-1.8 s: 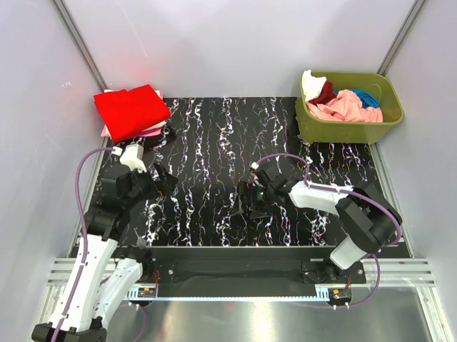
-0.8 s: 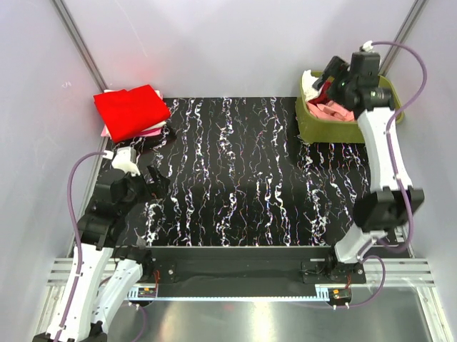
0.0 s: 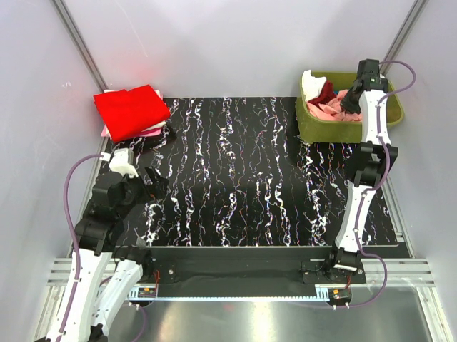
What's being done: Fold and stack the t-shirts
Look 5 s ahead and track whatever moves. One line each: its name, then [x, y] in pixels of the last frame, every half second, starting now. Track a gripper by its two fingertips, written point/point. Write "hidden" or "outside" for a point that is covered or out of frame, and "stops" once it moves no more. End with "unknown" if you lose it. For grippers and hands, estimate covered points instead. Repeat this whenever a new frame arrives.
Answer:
salmon pink t-shirt: [343, 110] [322, 83] [262, 123] [243, 195] [241, 202] [241, 202] [241, 202] [241, 202] [263, 185] [278, 190] [281, 192]
robot's left gripper: [142, 183]/[167, 180] [142, 183]/[167, 179] [140, 183]/[165, 179] [142, 184]/[167, 179] [129, 186]/[155, 178] [99, 198]/[124, 181] [98, 199]/[122, 181] [98, 198]/[123, 181] [102, 195]/[128, 180] [141, 181]/[164, 173] [212, 198]/[236, 203]
robot's right gripper: [344, 111]/[345, 111] [331, 64]/[331, 64] [316, 50]/[333, 58] [299, 164]/[319, 177] [201, 223]/[223, 216] [164, 244]/[181, 234] [170, 240]/[179, 235] [178, 236]/[178, 236] [253, 163]/[253, 163] [315, 202]/[315, 202] [296, 219]/[296, 219]

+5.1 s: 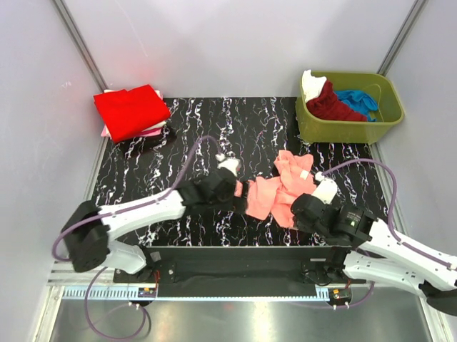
salmon pink t-shirt: [281, 192] [280, 192] [278, 189] [236, 182] [237, 194] [233, 193] stops
robot's left gripper: [223, 199]/[247, 205] [262, 185]/[285, 194] [258, 187]/[258, 187] [199, 127]/[211, 129] [186, 154]/[206, 156] [176, 223]/[197, 221] [171, 234]/[183, 228] [168, 233]/[178, 227] [174, 226]/[179, 224] [171, 231]/[184, 225] [174, 230]/[182, 226]
robot's right gripper: [295, 218]/[295, 218] [298, 218]/[298, 218] [300, 219]/[300, 219] [316, 216]/[316, 216] [318, 214]/[318, 214] [301, 215]/[301, 215] [288, 218]/[288, 218] [288, 219]/[288, 219] stops

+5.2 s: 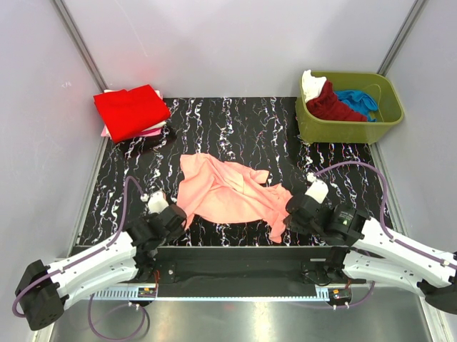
salmon pink t-shirt: [231, 193] [236, 192] [248, 185] [256, 178] [246, 180] [235, 181] stops
robot's left gripper: [175, 229]/[181, 226] [177, 221]/[177, 221] [137, 142]/[137, 142] [102, 122]/[102, 122] [152, 102]/[153, 102] [139, 136]/[163, 128] [150, 190]/[171, 183] [144, 182]/[166, 177] stops
robot's right gripper: [286, 221]/[286, 221] [290, 219]/[290, 219] [376, 154]/[376, 154] [436, 119]/[436, 119] [282, 56]/[295, 56] [253, 122]/[275, 122] [270, 145]/[293, 147] [262, 121]/[279, 125] [256, 124]/[269, 129] [240, 100]/[249, 108] [265, 108]/[281, 115]

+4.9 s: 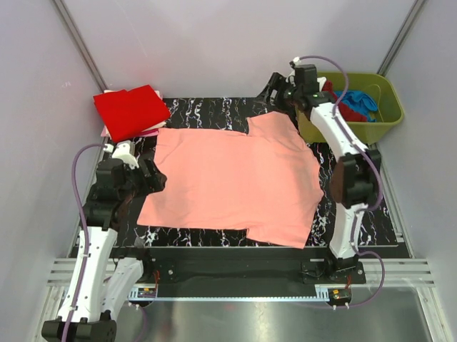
salmon pink t-shirt: [236, 180] [236, 180] [234, 171] [233, 161] [233, 161] [233, 161] [233, 161] [233, 161] [233, 161] [235, 164] [239, 173]
robot's left gripper: [143, 181]/[166, 176] [150, 192]/[171, 184] [159, 191]/[176, 182] [160, 170]/[176, 161] [150, 198]/[168, 186] [153, 221]/[167, 204] [150, 223]/[163, 205] [145, 214]/[155, 201] [149, 202]/[149, 202] [146, 191]/[146, 191] [147, 201]/[148, 201]
robot's right gripper: [256, 101]/[271, 108] [282, 166]/[301, 171] [277, 157]/[295, 159] [270, 142]/[289, 145] [289, 167]/[311, 175] [293, 206]/[307, 215] [289, 206]/[297, 212] [294, 211]/[294, 211] [294, 211]/[294, 211] [303, 204]/[303, 204] [310, 206]/[310, 206]

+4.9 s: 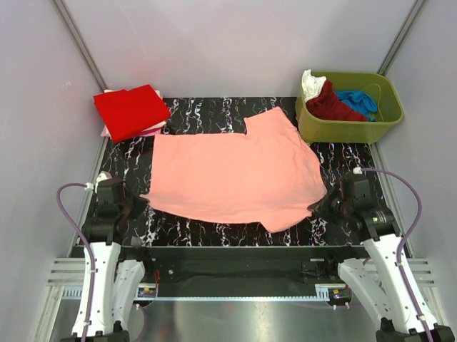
salmon pink t-shirt: [239, 174] [239, 167] [239, 163] stops
robot's left gripper: [147, 200]/[147, 200] [152, 193]/[152, 193] [151, 181]/[151, 181] [155, 182]/[155, 181] [143, 161]/[156, 152] [126, 181]/[146, 171] [125, 188]/[146, 178] stops
robot's right gripper: [310, 208]/[310, 208] [306, 184]/[306, 184] [304, 169]/[304, 169] [303, 168]/[303, 168] [306, 146]/[319, 157] [298, 180]/[305, 186] [288, 184]/[293, 189] [287, 180]/[291, 184] [286, 178]/[289, 181] [282, 179]/[282, 179] [280, 152]/[280, 152]

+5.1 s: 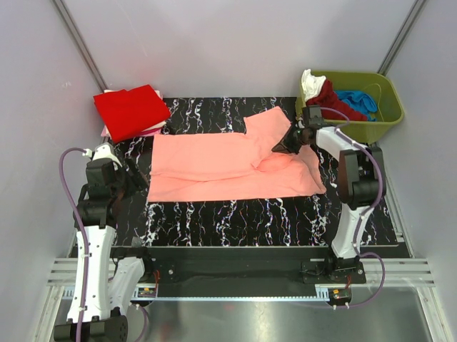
robot's left gripper: [123, 186]/[144, 177] [123, 185]/[144, 176] [123, 185]/[144, 176] [123, 185]/[144, 176] [123, 185]/[144, 176] [124, 185]/[144, 176] [135, 198]/[154, 185] [147, 212]/[161, 197] [145, 216]/[158, 201] [144, 210]/[156, 196] [151, 197]/[151, 197]
robot's right gripper: [274, 150]/[274, 150] [265, 130]/[273, 137] [294, 144]/[297, 146] [294, 163]/[294, 163] [282, 155]/[282, 155] [274, 124]/[282, 127] [291, 156]/[311, 166] [302, 190]/[316, 206] [315, 189]/[320, 196] [316, 189]/[316, 189] [315, 188]/[315, 188]

